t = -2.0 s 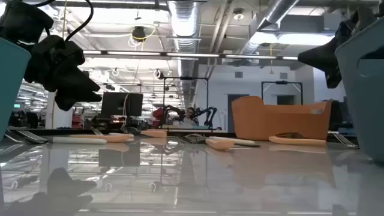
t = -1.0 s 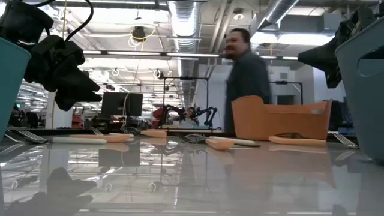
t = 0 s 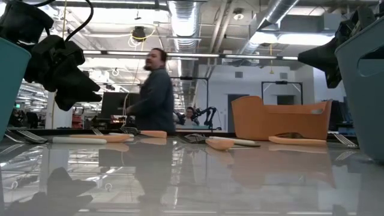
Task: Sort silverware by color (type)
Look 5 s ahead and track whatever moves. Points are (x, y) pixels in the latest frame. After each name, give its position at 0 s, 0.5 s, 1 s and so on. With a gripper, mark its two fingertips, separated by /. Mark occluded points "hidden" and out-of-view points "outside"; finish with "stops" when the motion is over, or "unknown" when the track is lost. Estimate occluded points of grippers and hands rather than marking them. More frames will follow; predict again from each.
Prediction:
orange-handled fork: (311, 142) (311, 142) (311, 142) (311, 142) (311, 142) (311, 142) (311, 142) (310, 142) (309, 142) (305, 141) (292, 137)
white-handled fork: (367, 145) (367, 145) (367, 145) (367, 145) (367, 145) (367, 145) (367, 145) (367, 145) (366, 145) (362, 145) (350, 146)
robot's left gripper: (100, 99)/(98, 90) (101, 99)/(98, 90) (101, 99)/(101, 89) (107, 89)/(110, 76) (118, 68)/(120, 59) (132, 77)/(134, 74) (145, 72)/(147, 69) (146, 72)/(148, 68) (146, 73)/(149, 68) (145, 75)/(148, 70) (144, 77)/(147, 72)
robot's right gripper: (298, 59)/(298, 62) (298, 59)/(298, 62) (298, 59)/(298, 62) (298, 59)/(298, 61) (291, 45)/(291, 48) (291, 83)/(292, 85) (298, 121)/(306, 123) (305, 140)/(313, 139) (296, 124)/(306, 127) (310, 145)/(316, 144) (307, 149)/(309, 149)

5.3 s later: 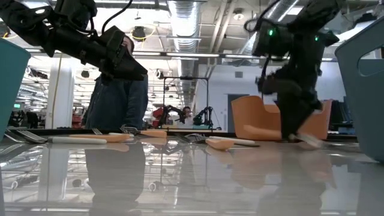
orange-handled fork: (284, 135) (257, 86) (253, 68) (264, 89) hidden hidden hidden hidden hidden hidden hidden
robot's left gripper: (144, 77)/(147, 72) (144, 77)/(147, 72) (144, 78)/(147, 73) (143, 78)/(147, 73) (142, 81)/(146, 75) (142, 81)/(146, 76) (141, 83)/(145, 78) (140, 84)/(144, 80) (140, 85)/(144, 79) (140, 85)/(144, 80) (137, 85)/(142, 82)
robot's right gripper: (283, 134)/(285, 134) (248, 76)/(249, 78) (254, 65)/(255, 65) (272, 104)/(271, 103) (274, 111)/(272, 108) (269, 83)/(272, 83) (288, 83)/(291, 86) (308, 120)/(313, 122) (309, 145)/(315, 145) (308, 141)/(309, 141) (271, 76)/(271, 76)

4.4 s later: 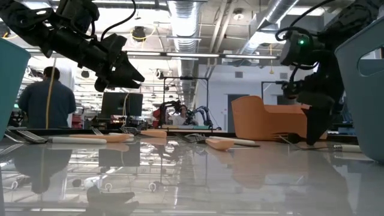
gray-blue plastic bin: (366, 89) (366, 89) (366, 89) (365, 87) (359, 80) (356, 92) (356, 92) (362, 90) (373, 83) (377, 77) (377, 77)
robot's left gripper: (140, 85)/(144, 79) (138, 85)/(143, 82) (135, 85)/(140, 83) (135, 85)/(140, 83) (123, 103)/(129, 101) (120, 98)/(126, 98) (120, 93)/(126, 93) (120, 93)/(125, 93) (120, 93)/(125, 93) (120, 93)/(125, 93) (126, 89)/(131, 88)
robot's right gripper: (308, 144)/(308, 144) (281, 95)/(281, 95) (309, 4)/(309, 6) outside outside outside outside outside outside outside outside

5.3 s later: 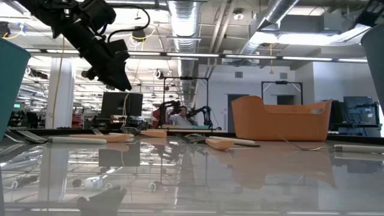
teal plastic bin: (10, 85) (10, 85) (13, 89) stops
robot's left gripper: (127, 88)/(131, 87) (116, 114)/(116, 115) (120, 112)/(119, 113) (157, 104)/(160, 104) (156, 105)/(161, 104) (169, 105)/(175, 102) (177, 115)/(182, 112) (168, 114)/(165, 114) (169, 122)/(164, 124) (200, 117)/(195, 119) (230, 123)/(226, 127)
robot's right gripper: outside (334, 30)/(328, 39) (330, 29)/(325, 39) (303, 3)/(301, 10) (289, 20)/(290, 26) (281, 29)/(282, 34) (281, 27)/(282, 33) (282, 28)/(282, 34) (284, 23)/(283, 29) (284, 22)/(283, 28) (288, 15)/(286, 22)

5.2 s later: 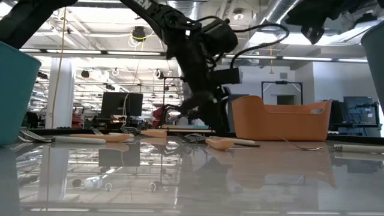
white-handled fork: (222, 140) (220, 139) (210, 108) (196, 67) hidden hidden hidden hidden hidden hidden hidden
robot's left gripper: (228, 133)/(224, 138) (217, 142)/(214, 145) (222, 122)/(222, 122) (172, 52)/(171, 52) outside outside outside outside outside/(87, 2) (142, 70)/(139, 74) (130, 111)/(126, 114)
robot's right gripper: (288, 14)/(286, 21) (284, 9)/(283, 16) (262, 3)/(262, 11) outside/(252, 6) (249, 1)/(249, 8) (249, 0)/(248, 7) (256, 3)/(255, 11) (269, 11)/(267, 19) (266, 13)/(265, 21) (265, 11)/(264, 19) (264, 11)/(263, 19)

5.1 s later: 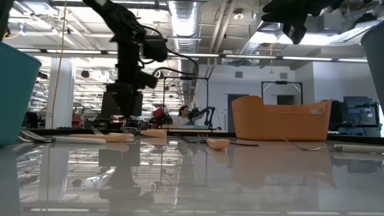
black fork: (216, 142) (216, 142) (216, 142) (216, 142) (215, 142) (212, 131) (211, 104) (217, 72) (235, 31) hidden hidden
orange-handled fork: (214, 143) (214, 143) (214, 143) (214, 143) (206, 143) (198, 143) stops
robot's left gripper: (132, 113)/(129, 116) (186, 101)/(186, 99) (211, 104)/(206, 105) (229, 121)/(228, 124) (214, 149)/(214, 153) (210, 154)/(210, 155) (218, 126)/(218, 126) (227, 77)/(227, 76) (256, 22)/(256, 22) outside outside
robot's right gripper: (264, 11)/(263, 19) (265, 14)/(264, 22) (266, 13)/(264, 21) (266, 13)/(264, 21) (266, 13)/(265, 22) (266, 13)/(265, 22) (266, 9)/(265, 18) outside outside outside outside

